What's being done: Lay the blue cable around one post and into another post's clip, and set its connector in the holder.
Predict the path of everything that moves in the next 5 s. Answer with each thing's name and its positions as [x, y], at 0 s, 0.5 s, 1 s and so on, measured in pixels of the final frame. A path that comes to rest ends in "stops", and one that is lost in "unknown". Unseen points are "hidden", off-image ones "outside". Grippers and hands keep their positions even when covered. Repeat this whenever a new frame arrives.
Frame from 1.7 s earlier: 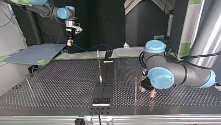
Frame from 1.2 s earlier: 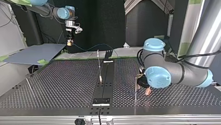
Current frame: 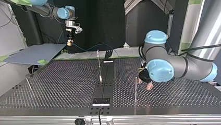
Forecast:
robot's left gripper: [144, 82] [146, 82] [148, 81] [160, 87] [156, 90] [152, 88] [148, 85] [143, 83] [148, 84] [148, 82] [144, 81]

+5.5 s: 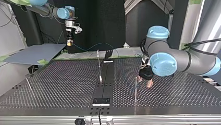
robot's left gripper: [144, 80] [137, 76] [142, 77] [150, 74] [154, 74] [152, 83] [160, 89] [156, 87] [149, 82] [149, 81] [150, 82]

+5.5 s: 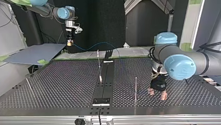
robot's left gripper: [157, 92] [149, 88] [145, 83] [143, 83] [142, 82] [140, 82] [140, 77] [145, 76] [155, 76] [167, 80] [165, 80]

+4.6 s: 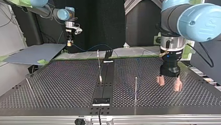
robot's left gripper: [169, 81] [162, 80] [155, 81] [155, 80] [155, 80] [155, 80] [155, 80] [155, 80] [155, 80] [155, 80] [161, 80]

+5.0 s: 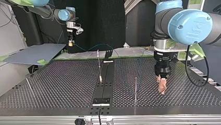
robot's left gripper: [161, 80] [158, 81] [150, 82] [146, 81] [146, 81] [146, 81] [134, 71] [122, 58] [115, 44] [111, 29] [110, 13]

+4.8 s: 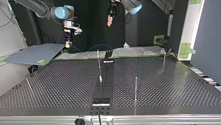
blue cable: [120, 64] [122, 64] [123, 63] [123, 63] [124, 62] [126, 61] [125, 62] [125, 62] [125, 62] [127, 62] [128, 61]
robot's left gripper: [110, 19] [105, 10] [102, 17] [103, 28] [99, 30] [97, 33] [103, 34] [101, 35] [102, 38] [103, 40] [105, 42]
robot's right gripper: [69, 45] [72, 44] [72, 43] [70, 44] [72, 41] [75, 39] [71, 41] [71, 40] [73, 40] [77, 39] [78, 38]

